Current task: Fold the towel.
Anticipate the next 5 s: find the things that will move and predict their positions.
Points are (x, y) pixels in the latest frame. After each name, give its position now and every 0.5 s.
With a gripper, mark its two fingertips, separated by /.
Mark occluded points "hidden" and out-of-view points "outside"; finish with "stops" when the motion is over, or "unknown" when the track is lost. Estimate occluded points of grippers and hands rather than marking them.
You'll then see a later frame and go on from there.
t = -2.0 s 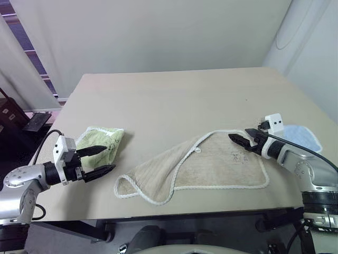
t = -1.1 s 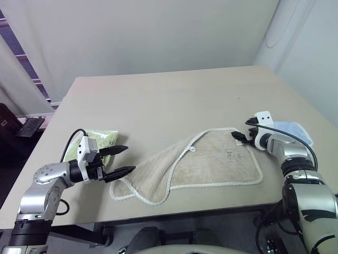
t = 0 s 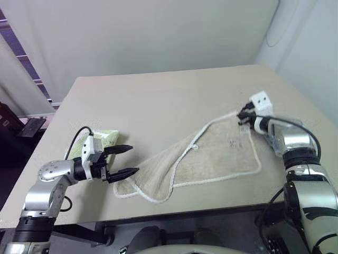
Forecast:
beige towel with white trim: (198, 158) (189, 135) (196, 129) (201, 129) (203, 129) (204, 132) (203, 126) (203, 119) (203, 123) (200, 137) (197, 151)
left gripper: (134, 147)/(139, 169) (160, 142)/(163, 168) (172, 155)/(175, 179) (180, 167)/(184, 188) (177, 177)/(178, 180) (165, 156)/(165, 158) (151, 140)/(151, 142) (137, 124)/(137, 126) (124, 120)/(124, 121) (122, 131)/(122, 132) (121, 142)/(121, 143)
right gripper: (237, 115)/(240, 114) (232, 77)/(235, 76) (240, 75)/(243, 74) (246, 80)/(248, 79) (250, 78)/(252, 77) (253, 80)/(256, 79) (260, 85)/(262, 84) (267, 91)/(268, 89) (274, 109)/(276, 107) (270, 123)/(272, 121) (266, 137)/(268, 135)

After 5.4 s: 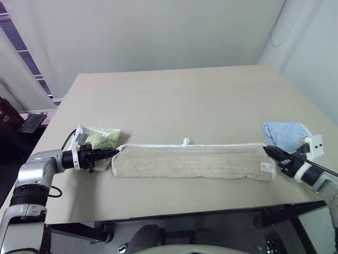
beige towel with white trim: (194, 161) (193, 160) (192, 159) (192, 159) (192, 159) (192, 159) (192, 159) (214, 159) (210, 159) (200, 160) (198, 160)
left gripper: (119, 150)/(119, 152) (121, 144)/(124, 148) (118, 137)/(126, 145) (139, 138)/(143, 149) (144, 139)/(148, 152) (145, 141)/(150, 155) (145, 142)/(150, 156) (144, 140)/(150, 153) (144, 139)/(150, 153) (145, 140)/(150, 153) (154, 131)/(159, 142)
right gripper: (263, 148)/(265, 146) (249, 146)/(257, 143) (243, 140)/(257, 139) (249, 162)/(252, 154) (251, 164)/(255, 163) (253, 161)/(259, 170) (255, 160)/(256, 162) (278, 150)/(279, 151) (254, 148)/(255, 149) (214, 163)/(215, 164) (222, 151)/(229, 147)

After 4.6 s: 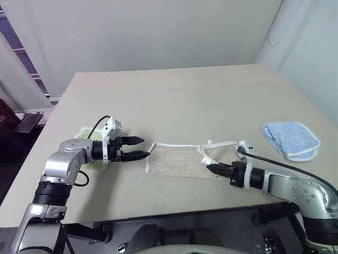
left gripper: (145, 140)/(151, 153) (157, 128)/(161, 139) (223, 152)/(223, 153) (212, 173)/(212, 175) (187, 159)/(187, 161) (156, 142)/(156, 143) (145, 161)/(144, 162) (158, 168)/(147, 176) (158, 161)/(150, 167) (156, 155)/(153, 158) (157, 148)/(156, 149)
right gripper: (206, 166)/(207, 167) (227, 148)/(235, 142) (235, 141)/(237, 140) (222, 153)/(224, 152) (217, 144)/(219, 143) (211, 133)/(212, 132) (209, 133)/(210, 132) (215, 140)/(216, 139) (220, 139)/(221, 137) (224, 139)/(225, 137) (234, 140)/(235, 138)

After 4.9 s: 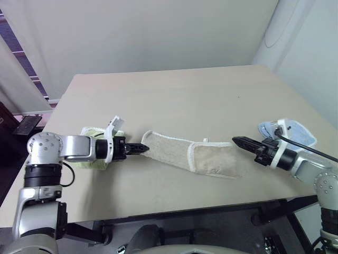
beige towel with white trim: (193, 156) (203, 158) (209, 159) (210, 159) (209, 159) (209, 158) (208, 159) (207, 159) (206, 159) (204, 158) (209, 141)
left gripper: (149, 148)/(148, 149) (186, 145)/(186, 147) (224, 167)/(224, 168) (232, 170)/(231, 172) (220, 137)/(225, 153) (207, 148)/(207, 149) (208, 149)/(208, 150) (205, 146)/(205, 148) (196, 138)/(196, 140) stops
right gripper: (232, 139)/(233, 138) (242, 142)/(243, 141) (250, 144)/(252, 143) (251, 142)/(253, 141) (235, 134)/(237, 132) (216, 140)/(218, 138) (217, 147)/(222, 144) (223, 154)/(231, 154) (223, 160)/(232, 166) (214, 161)/(220, 164) (217, 141)/(220, 143)

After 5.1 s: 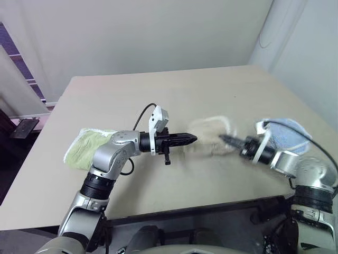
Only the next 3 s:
beige towel with white trim: (210, 137) (302, 94) (294, 116) (290, 126) (291, 128) (286, 124) (291, 127)
left gripper: (198, 138)/(198, 139) (203, 138)/(203, 140) (202, 140)/(202, 142) (202, 140)/(202, 142) (202, 138)/(202, 139) (193, 136)/(193, 137) (154, 138)/(156, 142)
right gripper: (219, 136)/(221, 138) (307, 97)/(308, 99) (298, 117)/(300, 119) (290, 130)/(292, 132) (304, 128)/(307, 140) (268, 133)/(283, 135) (231, 148)/(244, 135)

